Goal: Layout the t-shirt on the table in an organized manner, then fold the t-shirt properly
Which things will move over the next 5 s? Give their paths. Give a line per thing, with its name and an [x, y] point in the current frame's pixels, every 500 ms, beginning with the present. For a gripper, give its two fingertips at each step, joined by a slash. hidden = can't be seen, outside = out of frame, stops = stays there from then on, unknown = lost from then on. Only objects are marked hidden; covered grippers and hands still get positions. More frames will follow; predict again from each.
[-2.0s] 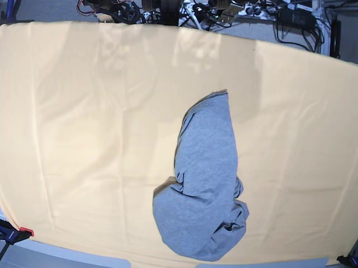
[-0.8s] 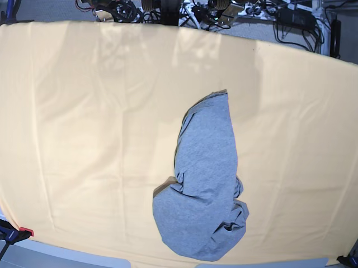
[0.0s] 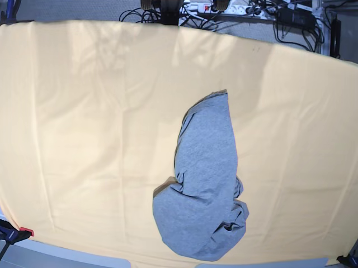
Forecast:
blue-grey t-shirt: [203, 186] [203, 186] [203, 186] [203, 186] [203, 186] [203, 188] [205, 182] [214, 167] [220, 153] [218, 149] [218, 148]
robot's left gripper: outside outside [244, 19]/[243, 19] [238, 81]/[238, 81] [193, 99]/[191, 97] [205, 130]/[187, 114] [207, 92]/[206, 91] [278, 86]/[277, 84] [295, 59]/[294, 57] [277, 40]/[276, 38] [274, 44]/[271, 30]
robot's right gripper: outside outside [62, 5]/[61, 5] [55, 61]/[55, 61] [58, 70]/[57, 70] [59, 69]/[58, 69] [63, 70]/[62, 71] [81, 75]/[80, 76] [106, 90]/[105, 90] [130, 104]/[129, 105] [158, 125]/[146, 137]

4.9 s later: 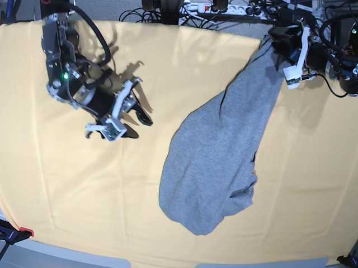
blue-grey t-shirt: [218, 148] [218, 148] [208, 144] [188, 134] [173, 121] [157, 108] [152, 104] stops
robot's left gripper: [274, 43]/[271, 31] [265, 42]/[262, 29] [261, 42]/[257, 28] [262, 47]/[258, 34] [263, 56]/[259, 41] [263, 56]/[259, 41] [276, 88]/[270, 74] [273, 87]/[266, 75] [262, 83]/[256, 71] stops
robot's right gripper: [152, 123]/[139, 135] [187, 148]/[174, 159] [188, 153]/[187, 154] [119, 149]/[118, 150] [95, 99]/[93, 100] [105, 72]/[92, 81] [104, 111]/[84, 125] [135, 119]/[116, 138] [138, 147]/[123, 162] [125, 167]/[124, 167] [121, 150]/[107, 163]

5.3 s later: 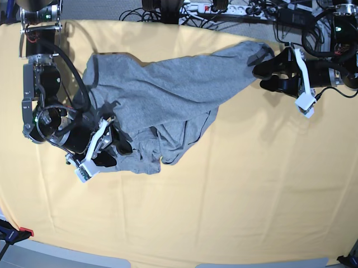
blue-grey t-shirt: [152, 104] [152, 104] [153, 104] [151, 105] [143, 107] [141, 107] [137, 106] [135, 106] [134, 108] [131, 107] [127, 103]
robot's left gripper: [263, 83]/[255, 71] [262, 83]/[255, 71] [262, 83]/[255, 71] [263, 83]/[256, 71] [262, 83]/[255, 71] [267, 91]/[256, 73] [264, 86]/[254, 68] [239, 66]/[237, 62] [247, 84]/[246, 83] [269, 88]/[269, 87] [263, 50]/[263, 49]
robot's right gripper: [133, 152]/[119, 164] [135, 147]/[128, 152] [100, 183]/[98, 184] [49, 159]/[47, 160] [33, 136]/[31, 137] [21, 137]/[19, 138] [15, 133]/[13, 134] [16, 133]/[14, 134] [13, 132]/[11, 134] outside outside

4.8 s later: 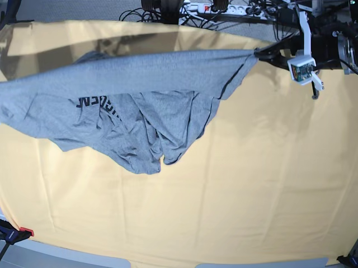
blue-grey t-shirt: [126, 100] [128, 106] [115, 107] [106, 105] stops
robot's left gripper: [259, 53]/[259, 52] [281, 73]/[281, 72] [343, 116]/[342, 115] [350, 123]/[350, 122] [243, 82]/[243, 81] [175, 90]/[169, 54] [142, 93]/[136, 64] [143, 81]/[142, 75] [135, 71]/[135, 71] [130, 67]/[130, 37] [129, 86]/[125, 56]

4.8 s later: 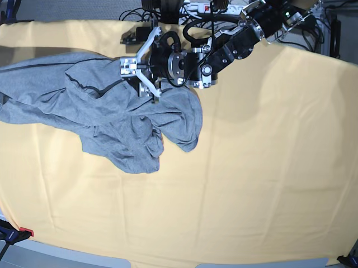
blue-grey t-shirt: [105, 104] [105, 104] [105, 104] [105, 105] [107, 108] [110, 109] [123, 101] [134, 94] [135, 99] [135, 106] [145, 117]
robot's left gripper: [127, 76]/[126, 46] [128, 76]/[128, 75] [131, 84]/[128, 57] [132, 76]/[132, 75] [137, 104]/[136, 103] [189, 116]/[189, 115] [234, 105]/[233, 104] [243, 44]/[243, 43] [250, 94]/[249, 93] [233, 116]/[232, 115] [259, 166]/[259, 165]
robot's right gripper: outside outside outside outside outside outside outside outside outside [34, 135]/[32, 136] [36, 161]/[34, 161]

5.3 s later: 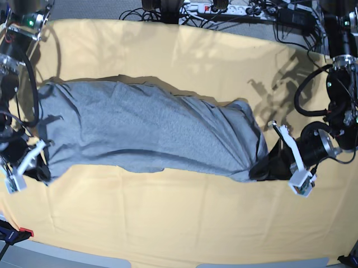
blue-grey t-shirt: [147, 127] [156, 175] [158, 171] [158, 171] [158, 171] [158, 171] [159, 173] [159, 173] [159, 173] [158, 173] [152, 171]
robot's left gripper: [255, 176]/[254, 175] [276, 255]/[257, 247] [264, 221]/[245, 206] [267, 181]/[253, 167] [270, 168]/[257, 154] [270, 169]/[257, 155] [266, 169]/[255, 154] [262, 143]/[248, 134] [251, 148]/[235, 147] [222, 151]/[204, 148] [232, 166]/[231, 166]
robot's right gripper: [50, 181]/[48, 182] [46, 237]/[29, 239] [49, 207]/[31, 211] [56, 145]/[42, 148] [73, 126]/[61, 129] [87, 127]/[78, 128] [81, 144]/[79, 146] [80, 141]/[79, 142] [80, 141]/[79, 142] [80, 141]/[79, 142] [66, 143]/[64, 144]

